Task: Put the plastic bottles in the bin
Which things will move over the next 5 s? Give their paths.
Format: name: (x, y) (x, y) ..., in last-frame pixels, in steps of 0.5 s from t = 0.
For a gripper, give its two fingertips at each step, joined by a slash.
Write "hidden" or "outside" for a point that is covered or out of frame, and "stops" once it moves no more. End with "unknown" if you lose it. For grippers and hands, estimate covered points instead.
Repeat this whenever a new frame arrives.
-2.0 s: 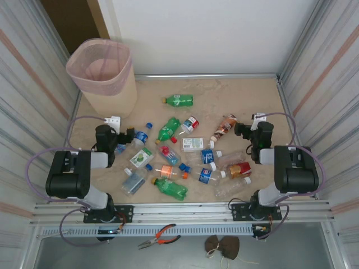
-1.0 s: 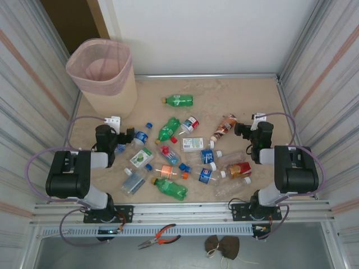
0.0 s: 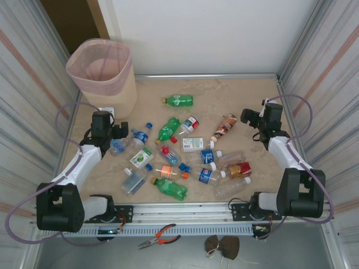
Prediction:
clear bottle with light blue cap and label: (122, 143) (122, 143) (122, 143) (122, 143) (122, 143) (122, 138) (120, 114) (114, 71) (109, 37) (110, 57) (111, 67)
robot's left gripper: (103, 126)/(123, 125) (110, 137)/(129, 143) (114, 139)/(128, 150) (114, 142)/(127, 152) (114, 145)/(125, 153) (115, 145)/(124, 151) (118, 125)/(127, 132) (111, 79)/(122, 85) (102, 47)/(115, 52) (103, 66)/(114, 70) (106, 82)/(117, 85)
robot's right gripper: (246, 113)/(265, 118) (245, 121)/(262, 128) (248, 119)/(265, 127) (250, 118)/(267, 126) (252, 117)/(268, 125) stops

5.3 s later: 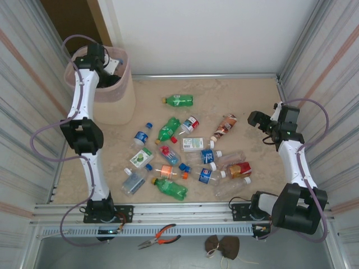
brown coffee bottle: (224, 127) (224, 127) (224, 127) (224, 127) (224, 127) (224, 127) (226, 112) (216, 100) (200, 98) (196, 100) (196, 102)
robot's left gripper: (108, 85)/(121, 88) (100, 78)/(116, 81) (96, 70)/(113, 73) (105, 89)/(121, 92) (109, 94)/(125, 98) (111, 93)/(126, 96) (115, 88)/(128, 91) (140, 92)/(152, 97) (166, 93)/(174, 105) (189, 93)/(194, 109) (197, 96)/(198, 110)
robot's right gripper: (252, 117)/(269, 125) (251, 117)/(268, 125) (238, 119)/(255, 126) (220, 129)/(233, 137) (210, 134)/(219, 140) (212, 134)/(217, 139) (221, 128)/(226, 133) (209, 114)/(215, 115) (194, 117)/(199, 113) (190, 123)/(193, 117) (192, 124)/(195, 117)

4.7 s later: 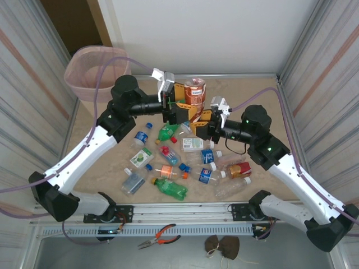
brown coffee bottle: (195, 102) (196, 103) (198, 101) (167, 85) (113, 62) (100, 69) (105, 74) hidden hidden hidden hidden
robot's left gripper: (193, 93)/(196, 109) (198, 97)/(199, 111) (199, 99)/(200, 110) (176, 84)/(182, 92) (102, 59)/(114, 61) (95, 69)/(106, 70) (100, 81)/(112, 81) (101, 82)/(114, 83) (99, 67)/(114, 68) (116, 84)/(128, 87) (120, 87)/(131, 92)
robot's right gripper: (191, 124)/(194, 117) (192, 124)/(195, 118) (194, 123)/(197, 116) (202, 124)/(215, 109) (203, 122)/(218, 108) (198, 124)/(212, 111) (202, 119)/(218, 110) (215, 118)/(232, 119) (230, 132)/(244, 145) (239, 159)/(248, 172) (245, 174)/(251, 186)

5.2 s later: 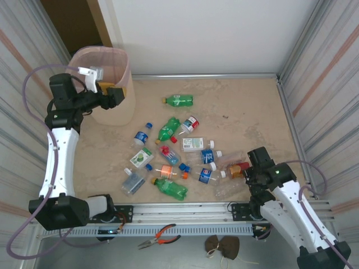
wide clear bottle with white cap: (232, 188) (232, 188) (232, 188) (234, 184) (237, 166) (222, 144) (208, 122) (202, 120) (195, 119) (188, 114) (155, 90)
robot's left gripper: (115, 86)/(126, 90) (113, 85)/(124, 89) (113, 85)/(124, 89) (113, 86)/(124, 90) (120, 85)/(131, 91) (156, 97)/(165, 108) (190, 116)/(196, 131) (198, 118)/(203, 132) (199, 121)/(202, 134) (196, 122)/(198, 134) (160, 96)/(167, 105)
robot's right gripper: (245, 176)/(250, 186) (245, 176)/(249, 186) (245, 179)/(248, 187) (249, 175)/(252, 181) (247, 146)/(251, 152) (227, 111)/(232, 112) (207, 98)/(211, 95) (197, 96)/(201, 92) (196, 97)/(200, 93) (193, 98)/(199, 91) (201, 97)/(213, 85)

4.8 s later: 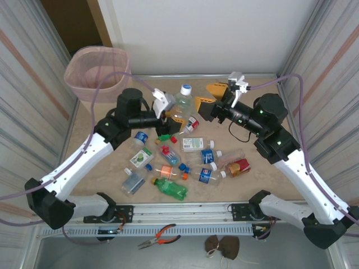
wide clear bottle with white cap: (181, 109) (116, 62) (94, 51) (104, 68) hidden hidden hidden hidden hidden hidden hidden
robot's left gripper: (181, 113)/(185, 122) (118, 71)/(128, 76) (94, 61)/(105, 63) (102, 79)/(112, 80) (103, 83)/(116, 84) (102, 73)/(115, 74) (115, 78)/(128, 81) (145, 95)/(156, 102) (148, 94)/(159, 101) (149, 94)/(160, 101) (151, 94)/(162, 101)
robot's right gripper: (197, 98)/(207, 87) (201, 98)/(214, 86) (203, 98)/(216, 86) (202, 98)/(215, 87) (202, 100)/(214, 89) (206, 102)/(220, 94) (223, 116)/(236, 120) (239, 148)/(248, 161) (241, 158)/(248, 171) (240, 161)/(246, 173) (240, 160)/(245, 172)

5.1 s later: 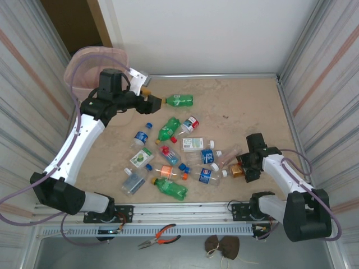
bottle with red and gold label: (239, 170) (241, 172) (251, 151) (240, 122) (219, 102) (201, 99) (180, 91) (153, 75) (126, 59) (107, 52) (96, 52)
robot's left gripper: (152, 93)/(163, 101) (152, 93)/(163, 101) (156, 89)/(166, 97) (168, 89)/(174, 101) (187, 94)/(190, 110) (197, 99)/(196, 118) (199, 103)/(197, 117) (197, 103)/(196, 117) (146, 67)/(154, 74) (101, 57)/(110, 52) (97, 64)/(102, 53)
robot's right gripper: (240, 163)/(245, 176) (242, 165)/(247, 176) (252, 141)/(260, 150) (235, 112)/(244, 114) (210, 100)/(217, 92) (190, 101)/(194, 89) (187, 106)/(189, 92) (189, 112)/(195, 89) (201, 113)/(213, 89) (199, 113)/(210, 92) (198, 113)/(210, 93)

